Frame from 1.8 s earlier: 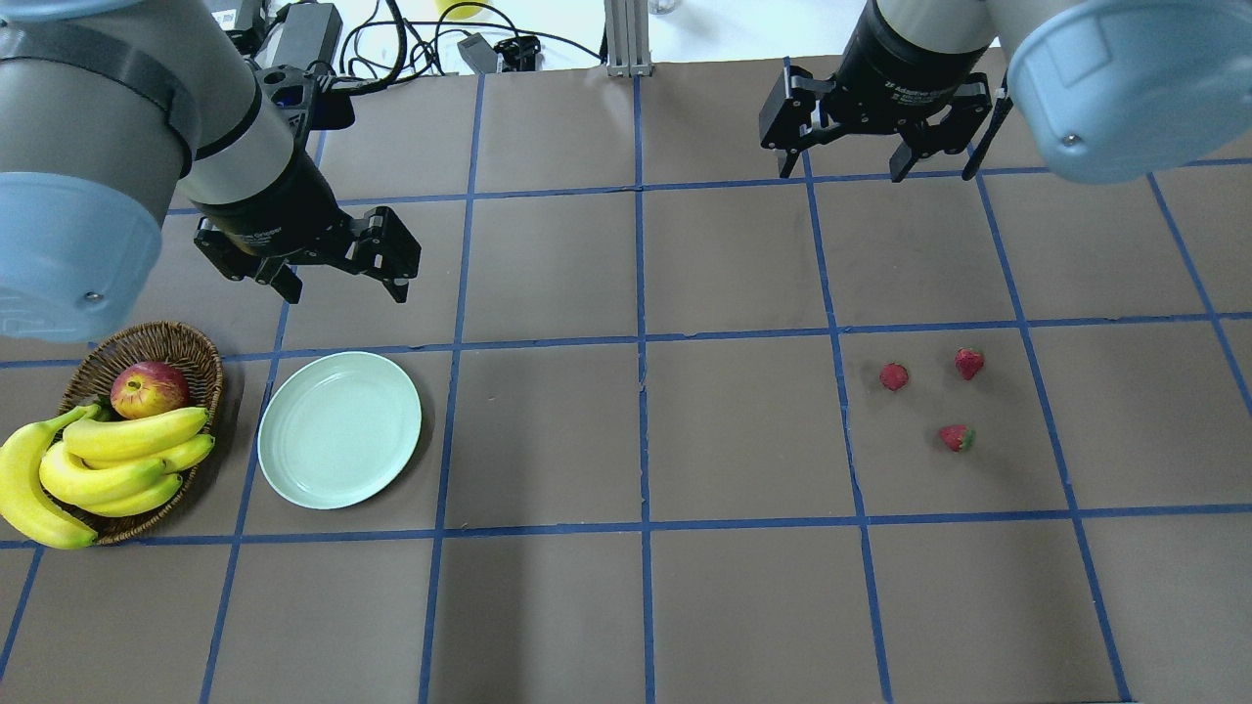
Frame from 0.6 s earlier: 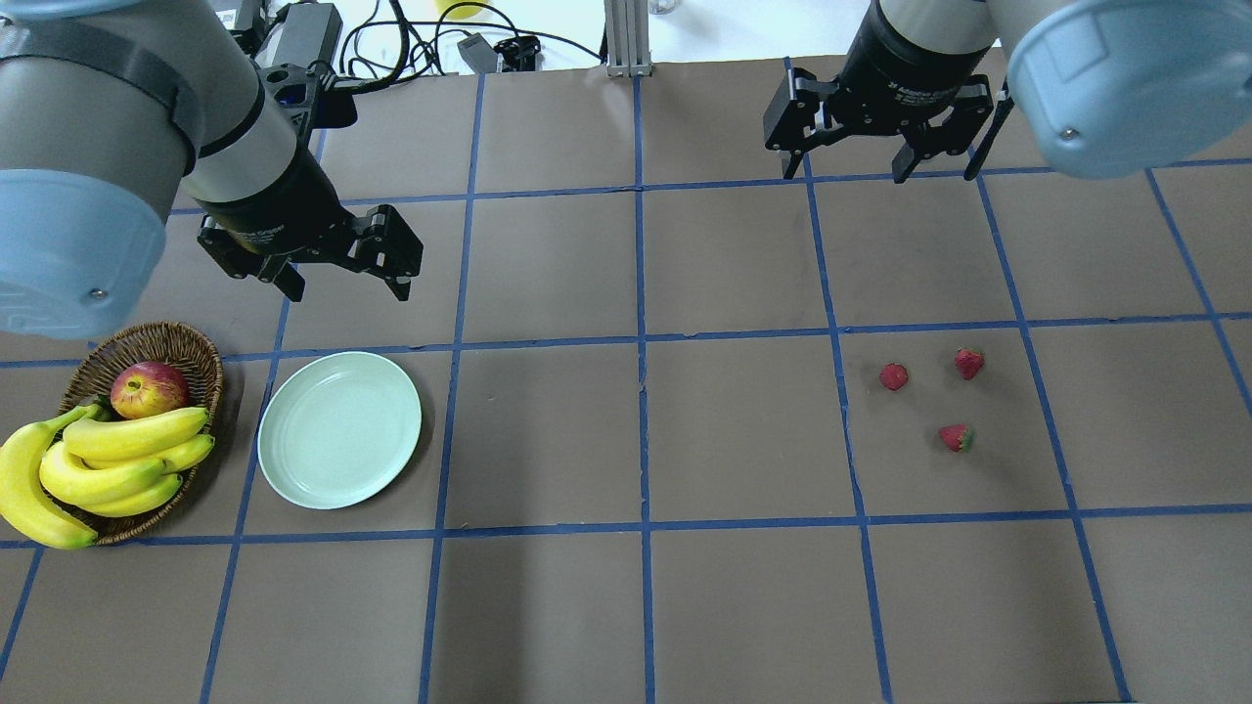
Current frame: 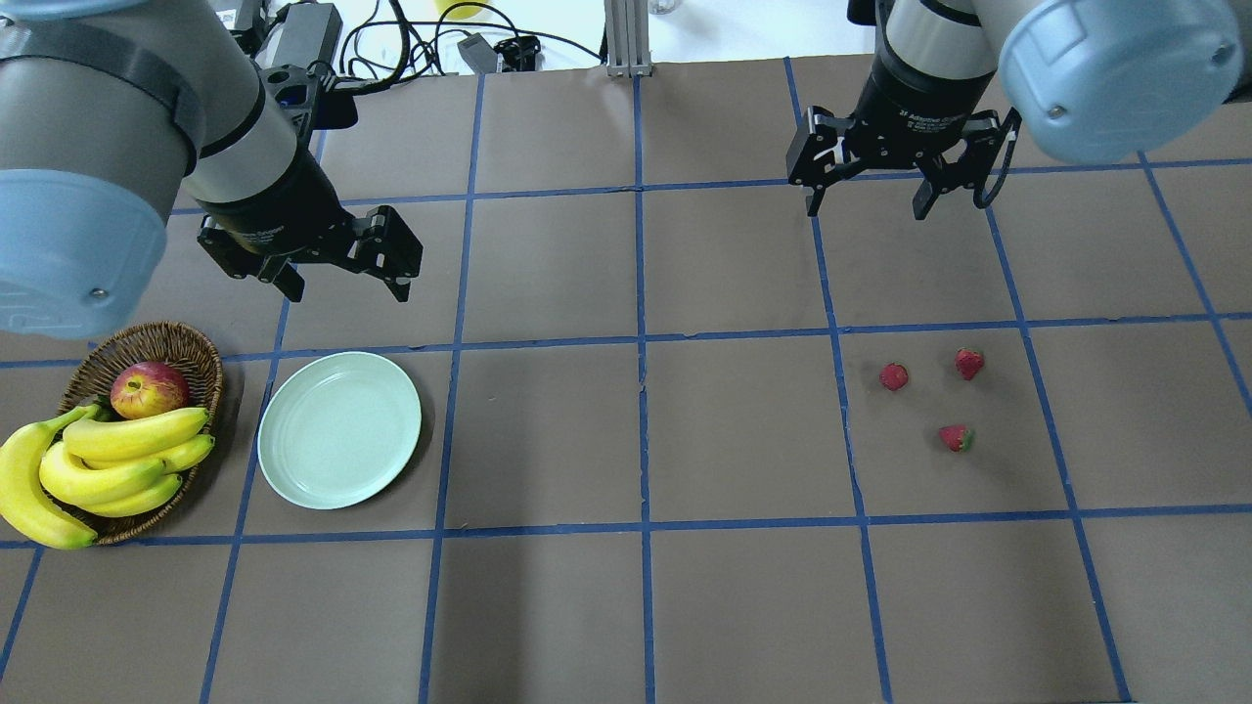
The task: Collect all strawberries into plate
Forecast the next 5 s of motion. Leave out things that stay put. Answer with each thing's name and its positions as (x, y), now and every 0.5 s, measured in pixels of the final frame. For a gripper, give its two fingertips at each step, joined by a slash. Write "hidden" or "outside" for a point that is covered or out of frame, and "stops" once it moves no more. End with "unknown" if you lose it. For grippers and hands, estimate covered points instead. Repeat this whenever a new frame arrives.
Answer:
red strawberry: (894, 375) (894, 375) (894, 375) (894, 375) (894, 375) (894, 375) (888, 374) (851, 367) (814, 360) (699, 357) (630, 358)
robot's left gripper: (306, 294)/(403, 293) (306, 294)/(403, 293) (306, 297)/(403, 295) (304, 297)/(400, 296) (298, 279)/(395, 283) (310, 270)/(407, 273) (306, 264)/(404, 267) (296, 265)/(394, 269) (289, 267)/(388, 272) stops
robot's right gripper: (813, 206)/(911, 210) (849, 273)/(936, 281) (853, 342)/(931, 348) (852, 391)/(923, 388) (870, 387)/(924, 386) (875, 381)/(925, 382) (878, 380)/(907, 381) (865, 365)/(890, 367) (762, 359)/(786, 364) (647, 340)/(670, 348) (597, 349)/(620, 357)

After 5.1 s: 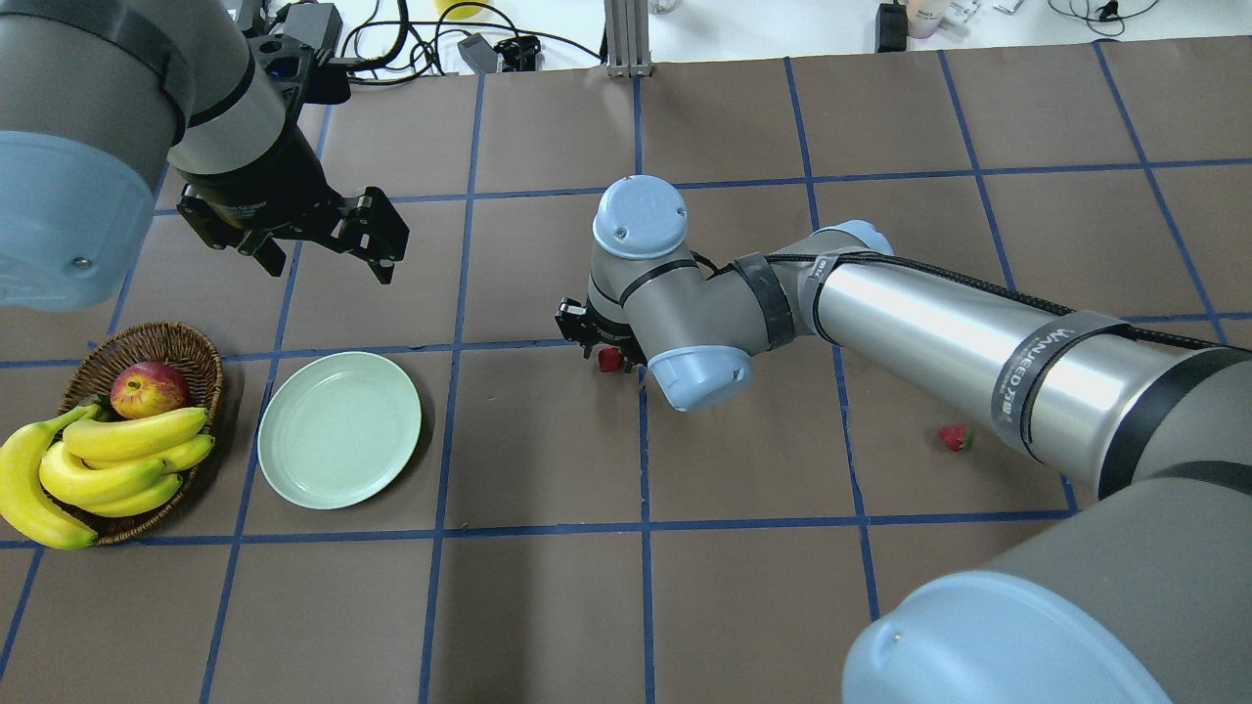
red strawberry: hidden (968, 364) (968, 364) (968, 364) (968, 364) (968, 364) (967, 364) (952, 353) (875, 355) (759, 382) (661, 410)
robot's right gripper: (593, 351)/(624, 362) (605, 322)/(671, 342) (750, 304)/(821, 318) (902, 309)/(976, 314) (941, 339)/(1011, 339) (934, 362)/(991, 361) (943, 368)/(981, 367) (944, 356)/(969, 357) (862, 354)/(886, 358) (740, 386)/(764, 394) (648, 406)/(670, 419)

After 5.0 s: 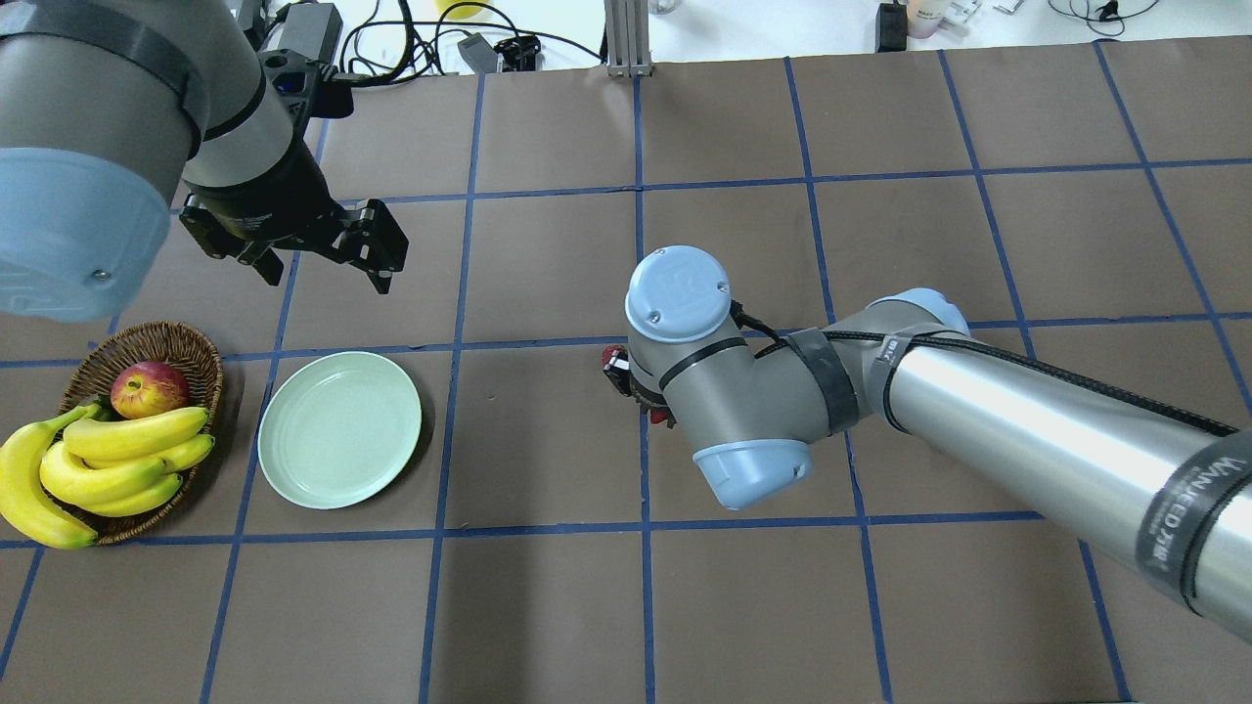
red strawberry: (659, 411) (596, 409) (571, 403) stops
robot's right gripper: (647, 407)/(669, 419) (586, 402)/(604, 417) (562, 396)/(580, 412) (554, 385)/(573, 401) (548, 363)/(600, 403) (634, 325)/(700, 356) (761, 353)/(836, 370) (839, 375)/(915, 372) (901, 398)/(971, 385) (912, 432)/(979, 420) (930, 441)/(987, 434)

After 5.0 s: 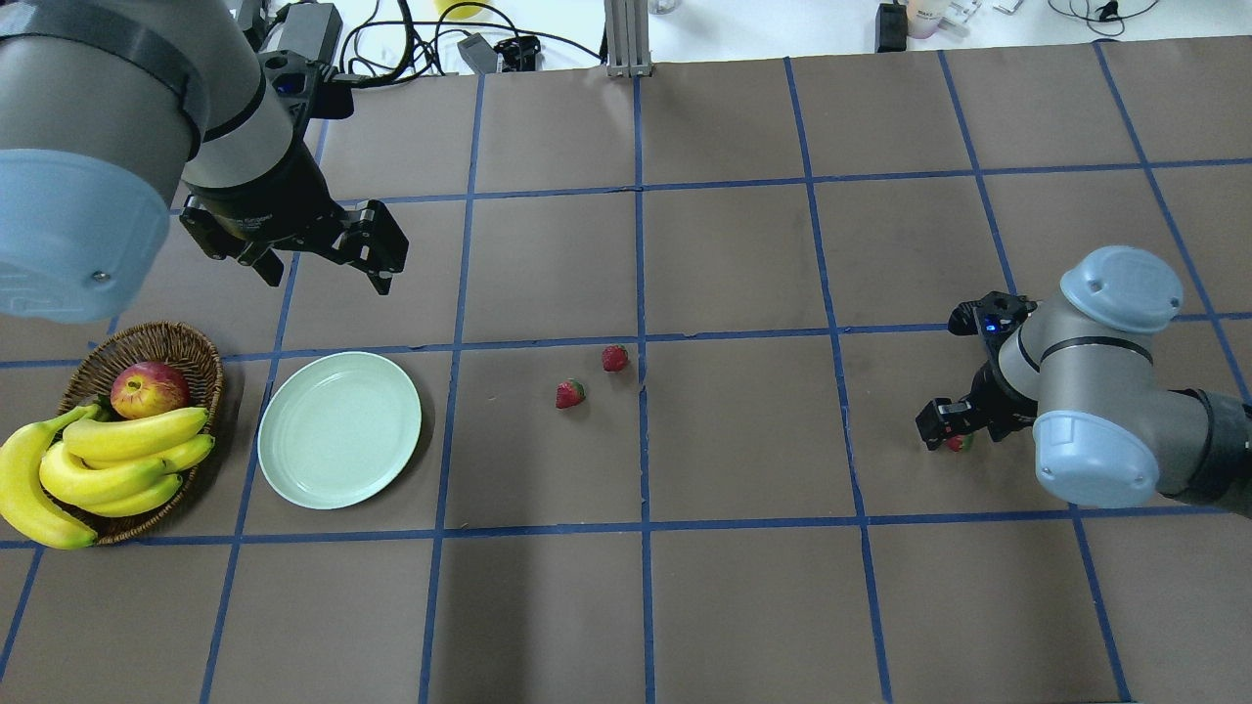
red strawberry: (955, 436) (955, 436) (881, 414) (799, 403) (645, 419) (552, 425) (525, 421) (531, 427) stops
robot's left gripper: (284, 279)/(383, 286) (282, 279)/(382, 287) (281, 280)/(381, 288) (281, 280)/(380, 288) (280, 280)/(380, 288) (280, 280)/(380, 288) (280, 280)/(380, 288) (281, 280)/(381, 288) (283, 280)/(382, 288) (282, 283)/(382, 290) (337, 306)/(430, 305)
robot's right gripper: (930, 441)/(987, 435) (941, 448)/(967, 446) (881, 424)/(907, 425) (745, 407)/(771, 413) (618, 421)/(641, 434) (536, 423)/(556, 439) (508, 417)/(526, 434) (515, 427)/(533, 445) (506, 409)/(548, 450) (530, 379)/(587, 419) (651, 312)/(724, 343)

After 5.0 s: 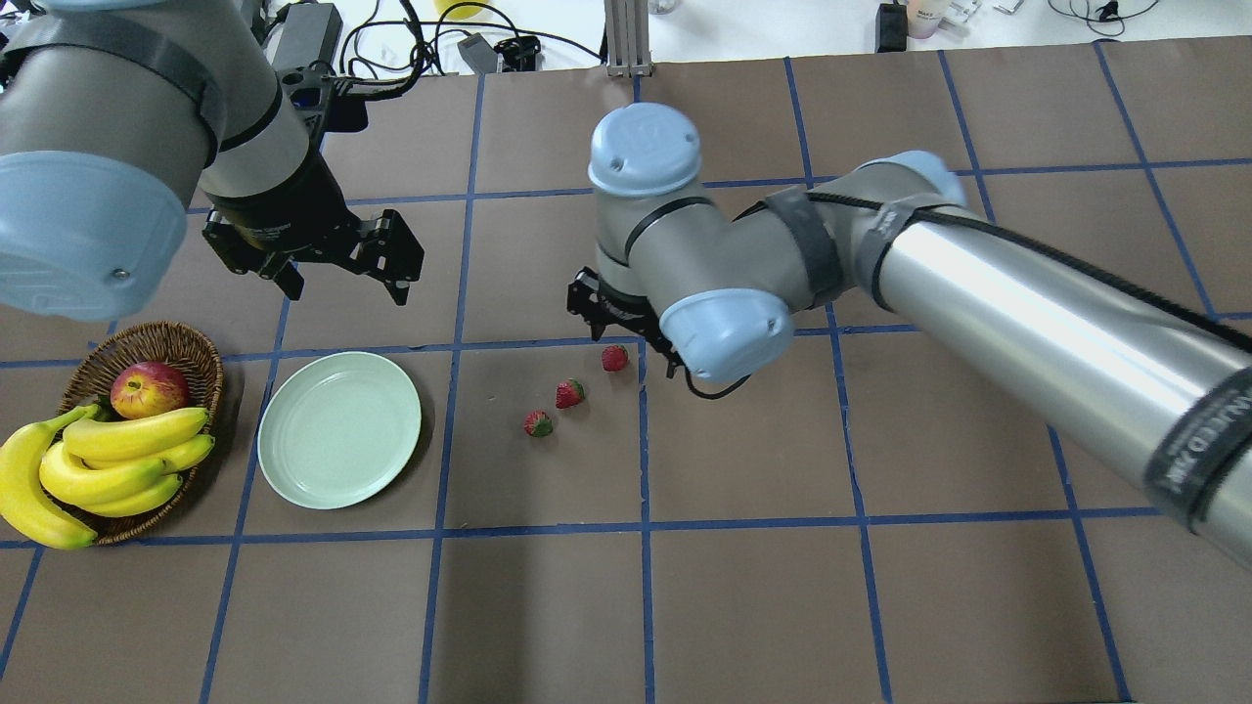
red strawberry: (538, 422) (538, 422) (538, 422) (538, 422) (538, 422) (542, 424) (538, 400) (474, 393) (395, 391) (321, 389) (319, 388)
robot's left gripper: (339, 307)/(431, 305) (446, 329)/(529, 334) (495, 383)/(567, 398) (505, 414)/(571, 433) (515, 421)/(572, 437) (530, 422)/(565, 432) (533, 398)/(556, 405) (462, 388)/(483, 400) (370, 385)/(388, 398) (299, 385)/(317, 398) (294, 380)/(325, 405)
robot's right gripper: (653, 311)/(726, 342) (754, 256)/(841, 276) (778, 193)/(877, 202) (801, 177)/(905, 168) (830, 140)/(940, 132) (841, 145)/(955, 138) (845, 148)/(960, 143) stops

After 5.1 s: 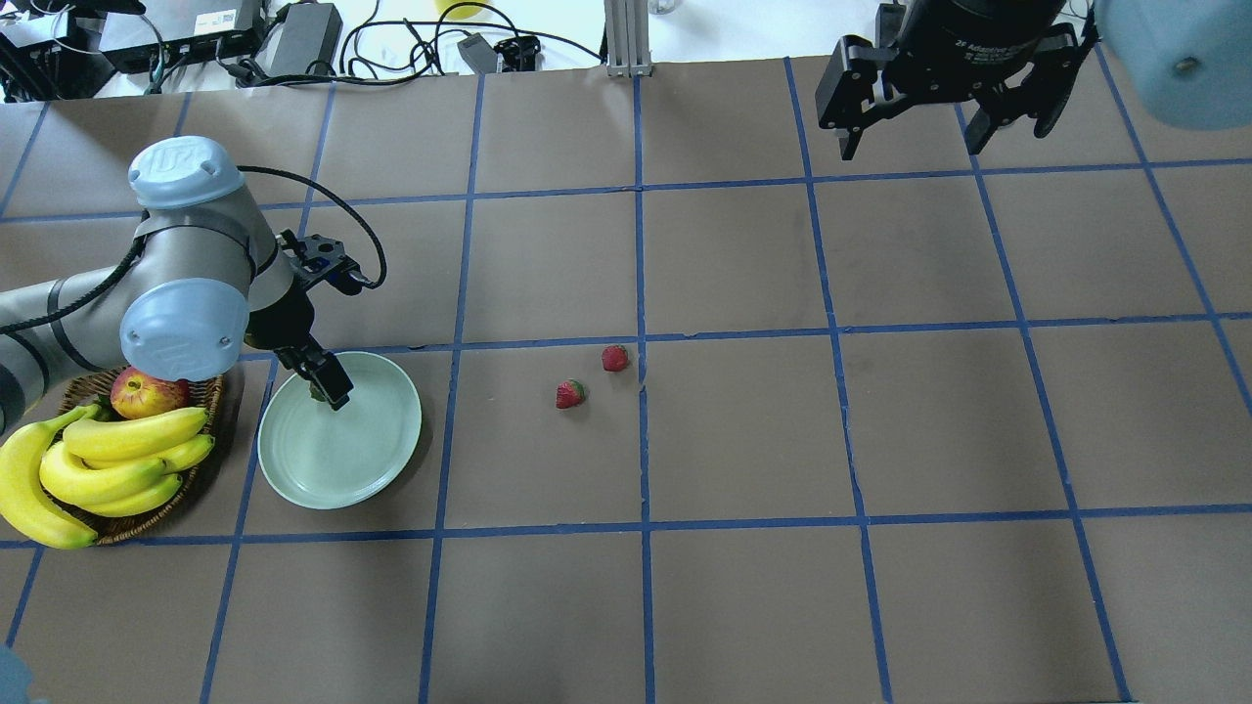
red strawberry: (569, 395) (569, 395) (569, 395) (569, 395) (569, 395) (569, 395) (553, 365) (439, 359) (344, 379) (328, 415) (311, 451)
robot's left gripper: (299, 372)/(338, 403) (377, 369)/(438, 391) (478, 380)/(548, 385) (523, 389)/(591, 389) (537, 385)/(596, 388) (558, 389)/(584, 390) (532, 352)/(556, 356) (405, 339)/(429, 345) (327, 375)/(350, 379) (307, 375)/(361, 384) (367, 345)/(440, 346)

